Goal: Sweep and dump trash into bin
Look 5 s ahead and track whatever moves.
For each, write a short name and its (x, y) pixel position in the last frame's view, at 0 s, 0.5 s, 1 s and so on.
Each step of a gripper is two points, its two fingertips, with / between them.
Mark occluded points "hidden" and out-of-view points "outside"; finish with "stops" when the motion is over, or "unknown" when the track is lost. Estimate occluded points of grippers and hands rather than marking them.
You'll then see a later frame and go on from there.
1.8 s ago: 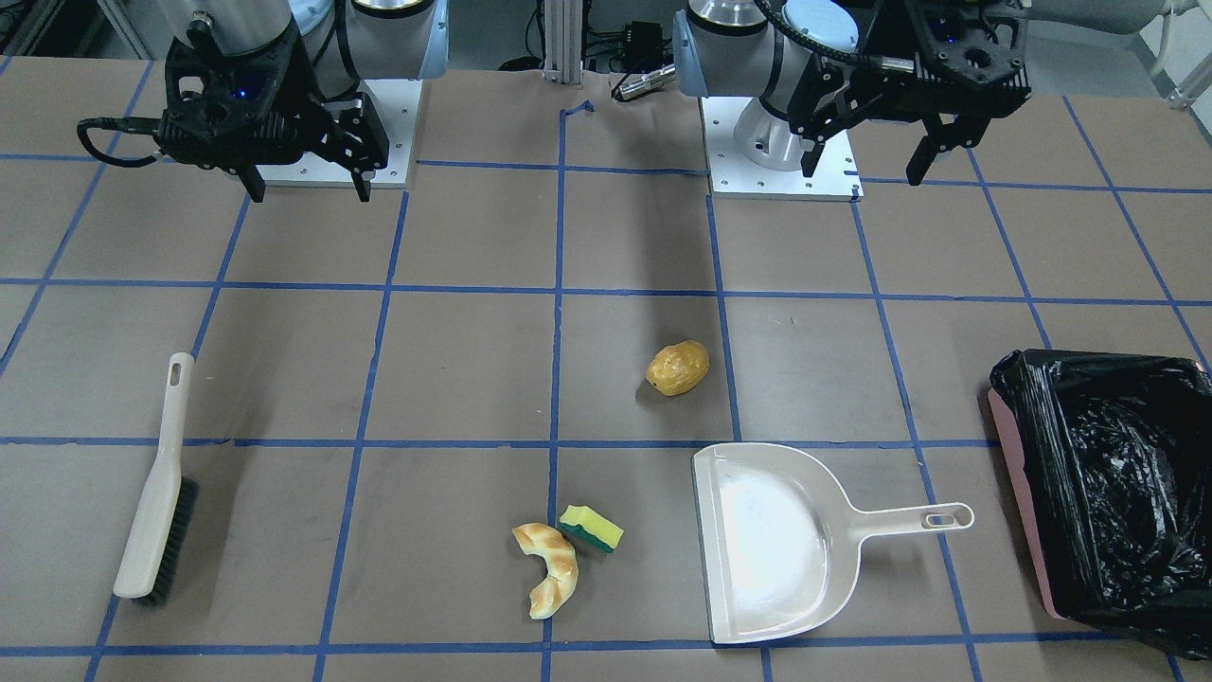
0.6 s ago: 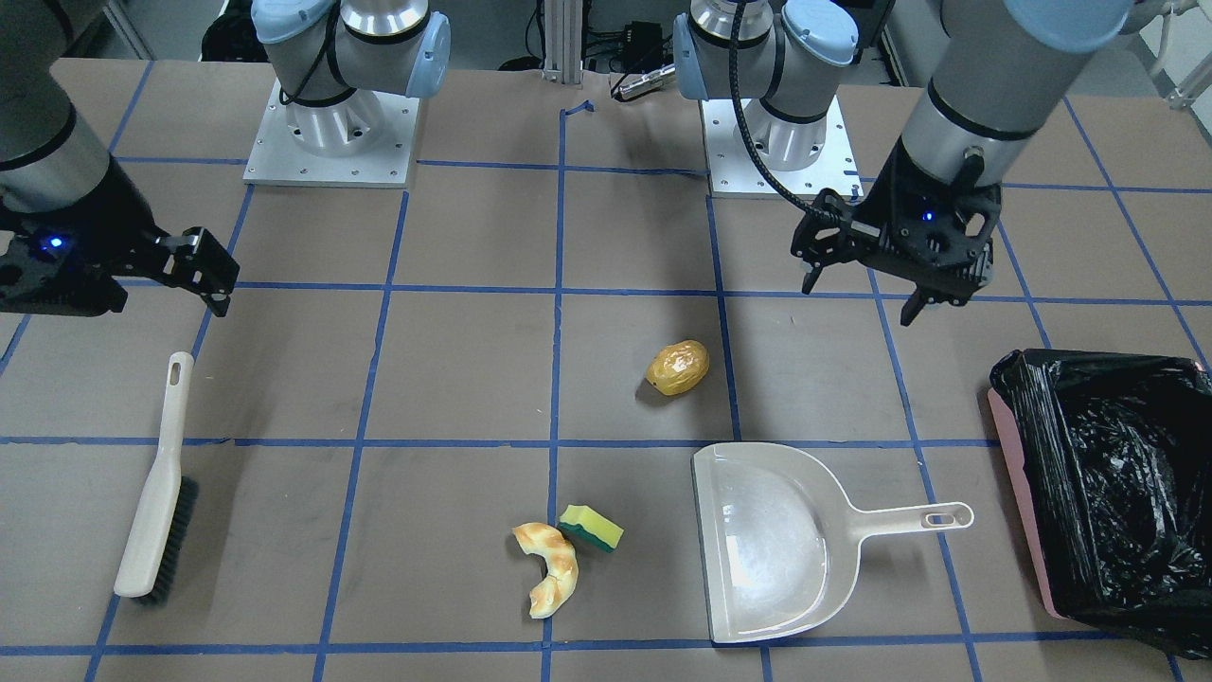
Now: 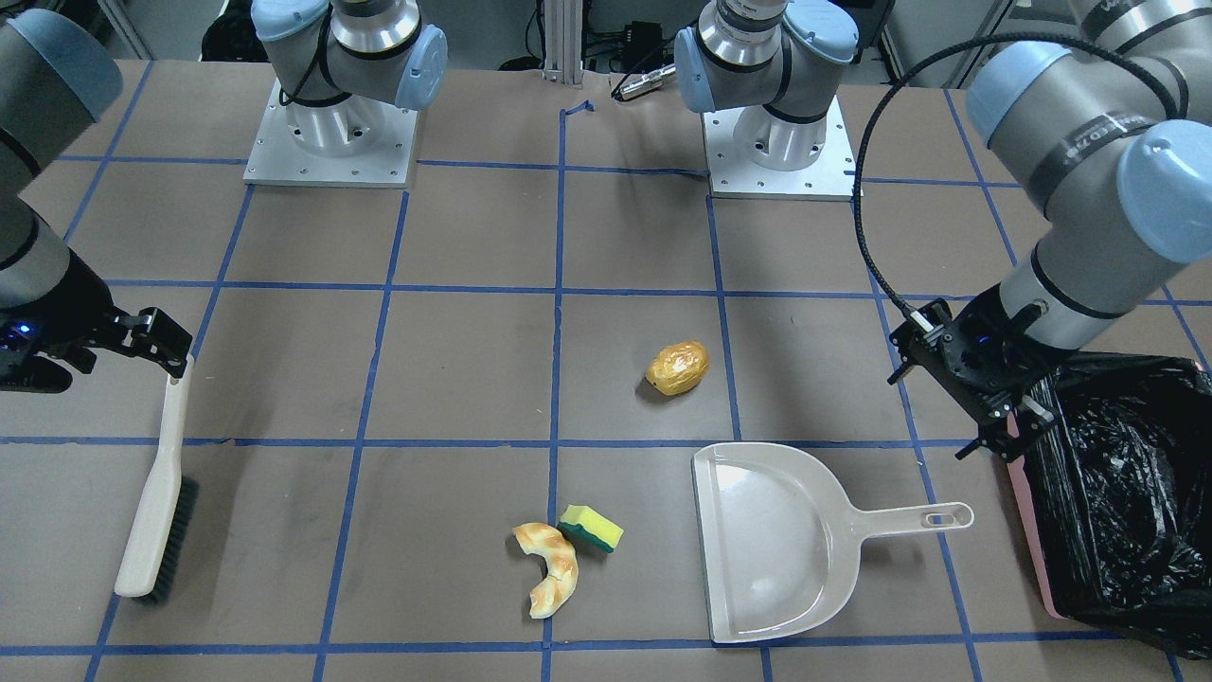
white hand brush: (157, 496) (157, 496) (157, 496) (157, 496) (157, 496) (169, 496) (191, 494) (213, 493) (271, 501) (376, 520) (480, 538)
white dustpan: (792, 538) (792, 538) (792, 538) (792, 538) (792, 538) (790, 537) (788, 535) (785, 533) (781, 531) (775, 529) (769, 527)
robot's left gripper: (951, 449)/(890, 382) (942, 528)/(921, 451) (923, 554)/(908, 478) (905, 558)/(889, 484) (865, 552)/(850, 480) (853, 553)/(839, 482) (852, 546)/(840, 490) (844, 525)/(842, 515) (837, 524)/(836, 517) (828, 524)/(827, 516) (826, 520)/(824, 513)
robot's right gripper: (180, 371)/(95, 366) (213, 384)/(136, 381) (220, 392)/(145, 391) (213, 401)/(143, 403) (213, 404)/(149, 405) (206, 403)/(163, 403) (201, 395)/(180, 395) (209, 386)/(187, 387) (304, 394)/(281, 397) (420, 409)/(399, 411) (487, 430)/(467, 432)

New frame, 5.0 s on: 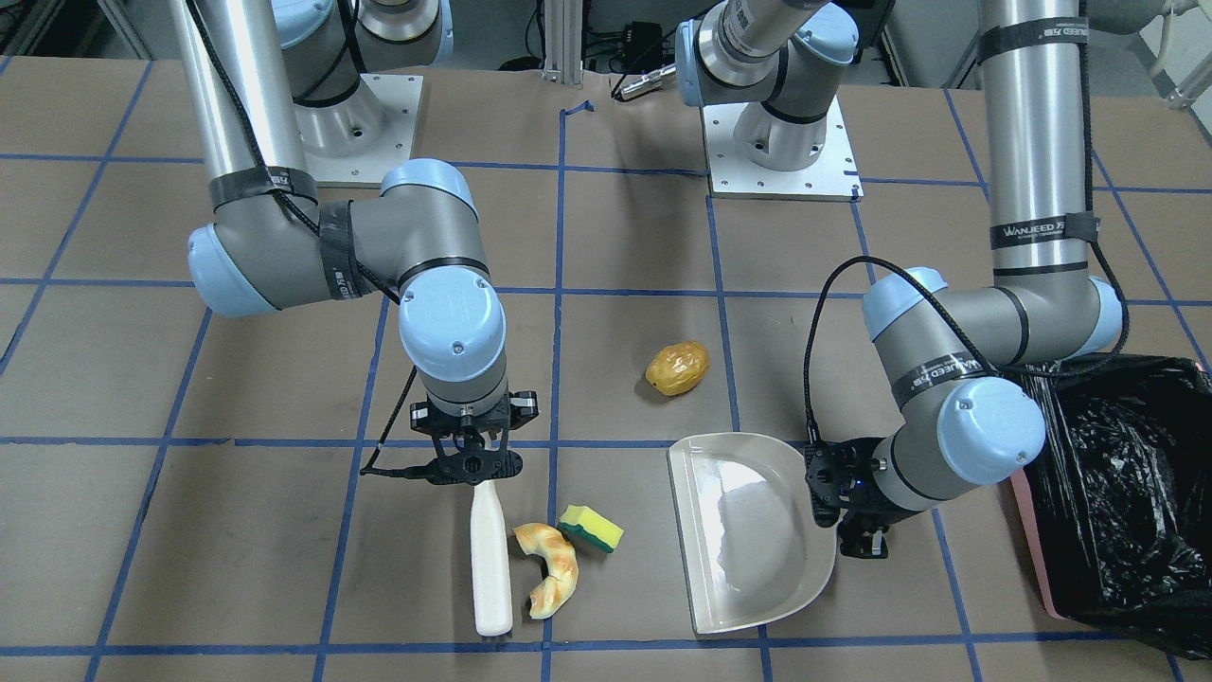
white hand brush: (489, 540) (540, 540) (600, 526) (660, 513) (671, 499) (595, 484) (582, 449) (601, 405) (619, 361) (656, 365) (674, 373)
white dustpan: (769, 527) (769, 527) (769, 527) (769, 527) (786, 516) (833, 488) (838, 456) (822, 422) (807, 389) stops
yellow-brown potato: (678, 368) (678, 368) (678, 368) (678, 368) (678, 368) (678, 368) (678, 368) (678, 368) (678, 368) (697, 371) (723, 376)
yellow-green sponge: (591, 529) (615, 524) (671, 513) (727, 502) (781, 486) (831, 464) (835, 434) (818, 401) (801, 368) stops
croissant: (551, 566) (586, 566) (647, 561) (709, 556) (763, 543) (806, 513) (810, 481) (795, 447) (780, 413) stops
robot's left gripper: (826, 520)/(824, 513) (825, 519)/(824, 512) (825, 519)/(824, 512) (826, 520)/(825, 512) (829, 519)/(828, 511) (886, 507)/(885, 500) (901, 451)/(900, 445) (869, 404)/(869, 398) (855, 391)/(854, 385) stops
robot's right gripper: (491, 432)/(470, 433) (552, 441)/(532, 442) (638, 432)/(618, 431) (722, 414)/(703, 412) (695, 397)/(674, 395) (620, 384)/(599, 381) (579, 338)/(560, 335) (611, 304)/(593, 300) (637, 280)/(620, 277) (669, 289)/(652, 287) (727, 301)/(709, 298)

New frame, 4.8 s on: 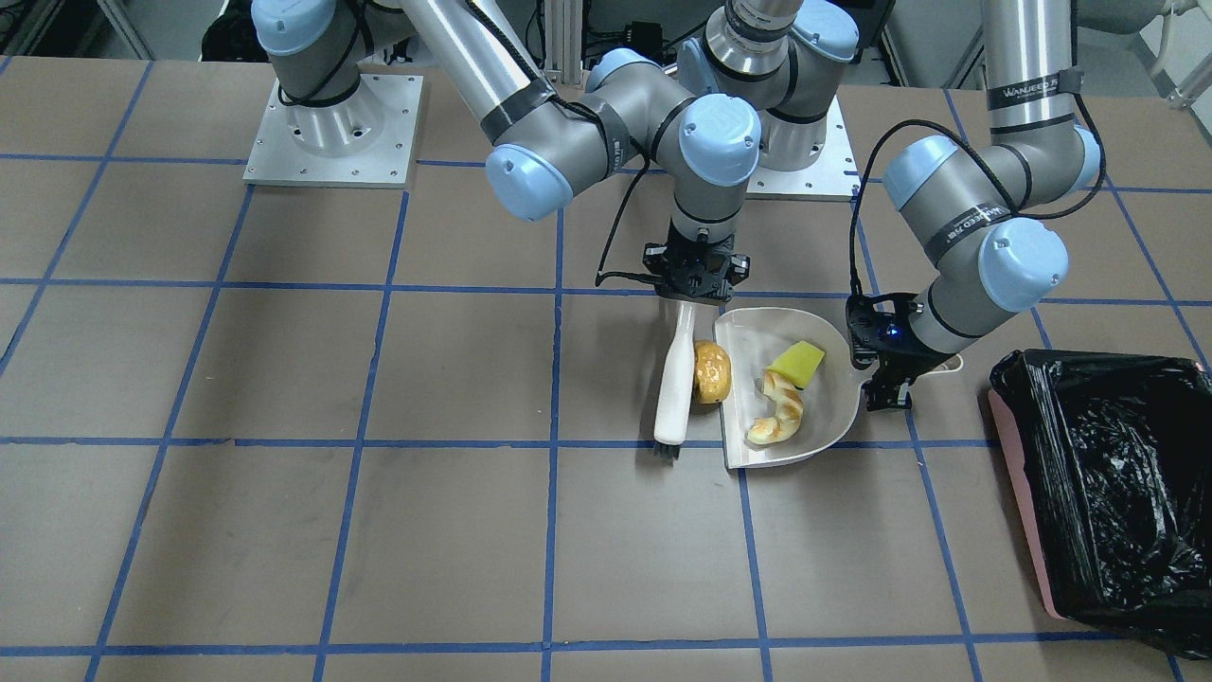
white hand brush: (676, 369) (673, 378) (669, 386) (634, 401) (471, 448) (308, 494) (164, 534) (154, 528) (144, 523) stops
white dustpan: (805, 385) (812, 388) (820, 391) (846, 391) (945, 376) (1045, 362) (1136, 347) (1163, 335) (1190, 323) (1204, 325) (1148, 368)
yellow-brown potato: (708, 373) (738, 379) (768, 385) (813, 387) (923, 372) (1032, 356) (1126, 347) (1099, 377) (1073, 407) (1063, 420) (1064, 421)
yellow-green sponge: (797, 364) (811, 367) (824, 370) (855, 369) (954, 347) (1053, 326) (1138, 312) (1124, 359) (1110, 406) (1097, 419) (1091, 415)
croissant: (776, 409) (792, 419) (808, 430) (844, 435) (965, 421) (1085, 408) (1188, 400) (1159, 432) (1131, 464) stops
robot's left gripper: (852, 389)/(851, 383) (854, 389)/(853, 383) (859, 395)/(858, 389) (877, 401)/(875, 395) (931, 395)/(928, 389) (1088, 361)/(1083, 354) (1204, 315)/(1197, 309) outside outside outside outside
robot's right gripper: (696, 296)/(679, 293) (753, 297)/(735, 294) (747, 299)/(729, 296) (668, 305)/(648, 301) (445, 329)/(421, 327) (265, 400)/(241, 399) (208, 425)/(185, 424) (183, 419)/(159, 419) stops

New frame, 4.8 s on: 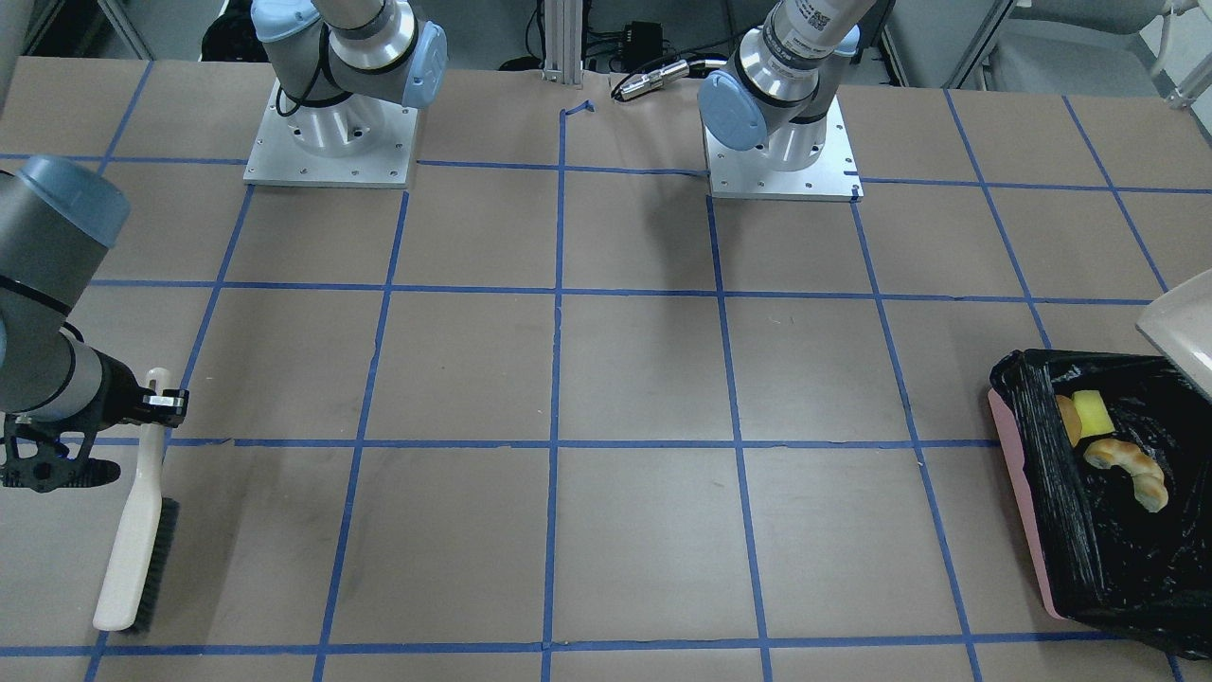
white hand brush: (140, 521) (148, 511) (156, 501) (163, 493) stops
white dustpan: (1206, 332) (1084, 408) (961, 484) (854, 545) (805, 543) (781, 543) stops
robot's left gripper: outside outside (1079, 500)/(1073, 492) (908, 539)/(905, 530) (849, 544)/(848, 536) (835, 540)/(834, 531) (845, 559)/(837, 518) (867, 559)/(843, 481) (869, 466)/(816, 392) (907, 337)/(818, 293) (916, 262)/(818, 238)
robot's right gripper: (175, 419)/(153, 419) (180, 415)/(157, 414) (190, 414)/(148, 413) (192, 415)/(147, 414) (169, 419)/(113, 416) (139, 356)/(42, 346) (240, 299)/(137, 291) (280, 290)/(173, 285) (323, 268)/(220, 269) (335, 256)/(233, 259) (333, 254)/(231, 256)

